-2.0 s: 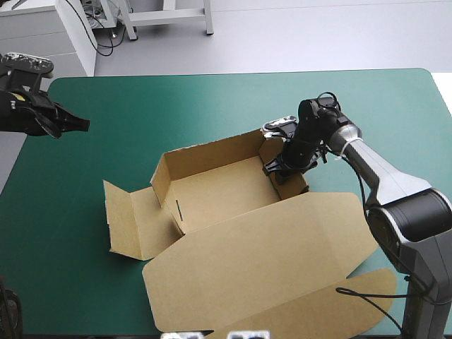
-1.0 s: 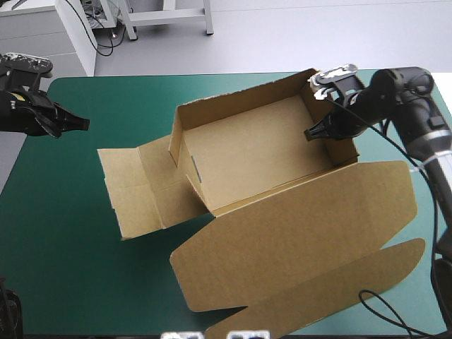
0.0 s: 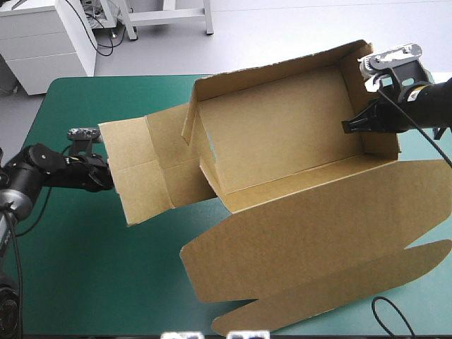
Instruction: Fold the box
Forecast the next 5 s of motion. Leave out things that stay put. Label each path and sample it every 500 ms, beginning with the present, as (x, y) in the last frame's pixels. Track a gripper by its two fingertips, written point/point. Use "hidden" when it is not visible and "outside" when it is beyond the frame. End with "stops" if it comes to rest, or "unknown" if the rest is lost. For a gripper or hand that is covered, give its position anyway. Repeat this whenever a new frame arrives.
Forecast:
brown cardboard box: (289, 186) (291, 186) (302, 186) (306, 178) (307, 171) (300, 164) (282, 155) (271, 153) (262, 161) (251, 172) (253, 194)
left gripper: (134, 178)/(135, 181) (173, 163)/(174, 166) (197, 144)/(198, 147) (202, 130)/(203, 133) (210, 130)/(211, 134) (219, 125)/(219, 130) (215, 108)/(214, 114) (203, 105)/(211, 109) (191, 113)/(201, 115) (179, 120)/(185, 121) (182, 137)/(188, 139)
right gripper: (365, 128)/(371, 126) (365, 128)/(371, 126) (367, 127)/(373, 125) (368, 122)/(373, 120) (366, 117)/(371, 116) (360, 115)/(366, 114) (346, 110)/(352, 109) (336, 107)/(342, 106) (327, 112)/(333, 111) (315, 122)/(321, 121) (315, 138)/(321, 137)

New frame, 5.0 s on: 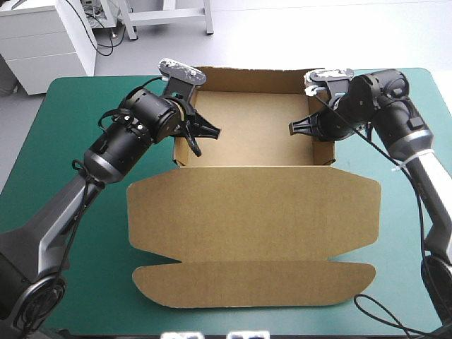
brown cardboard box: (254, 194) (253, 207) (248, 222) (254, 231) (254, 232) (254, 232) (254, 232) (254, 232) (254, 232) (255, 231) (270, 227)
left gripper: (182, 137)/(188, 138) (182, 144)/(187, 145) (182, 153)/(188, 154) (189, 170)/(194, 171) (175, 164)/(205, 177) (167, 152)/(197, 165) (138, 138)/(171, 147) (114, 178)/(147, 188) (92, 230)/(125, 241) (71, 278)/(103, 291) (75, 279)/(97, 289)
right gripper: (316, 137)/(321, 136) (312, 147)/(317, 147) (303, 163)/(308, 162) (298, 169)/(304, 168) (281, 174)/(321, 168) (287, 163)/(327, 156) (298, 147)/(341, 139) (296, 149)/(338, 141) (290, 155)/(331, 147) (286, 160)/(324, 152) (301, 154)/(327, 148)

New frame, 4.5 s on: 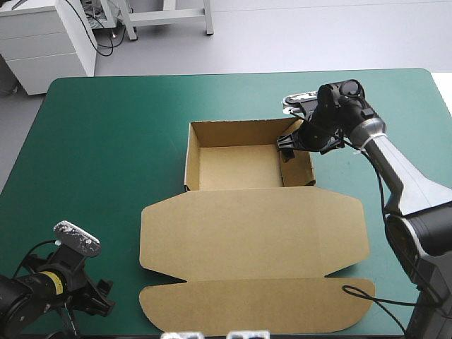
brown cardboard box: (254, 232) (269, 228) (284, 223) (314, 213) (385, 185) (390, 180) stops
left gripper: (71, 278)/(104, 291) (75, 279)/(97, 289) (79, 281)/(91, 286) (82, 282)/(85, 285) (82, 282)/(85, 285) (81, 282)/(84, 284) (81, 282)/(84, 284) (81, 282)/(84, 284) (81, 281)/(84, 283) (82, 279)/(86, 281) (86, 273)/(89, 275)
right gripper: (285, 160)/(324, 153) (300, 154)/(327, 149) (316, 149)/(330, 145) (327, 144)/(333, 142) outside outside outside outside (389, 125)/(417, 115) (366, 204)/(382, 180) (363, 281)/(375, 242)

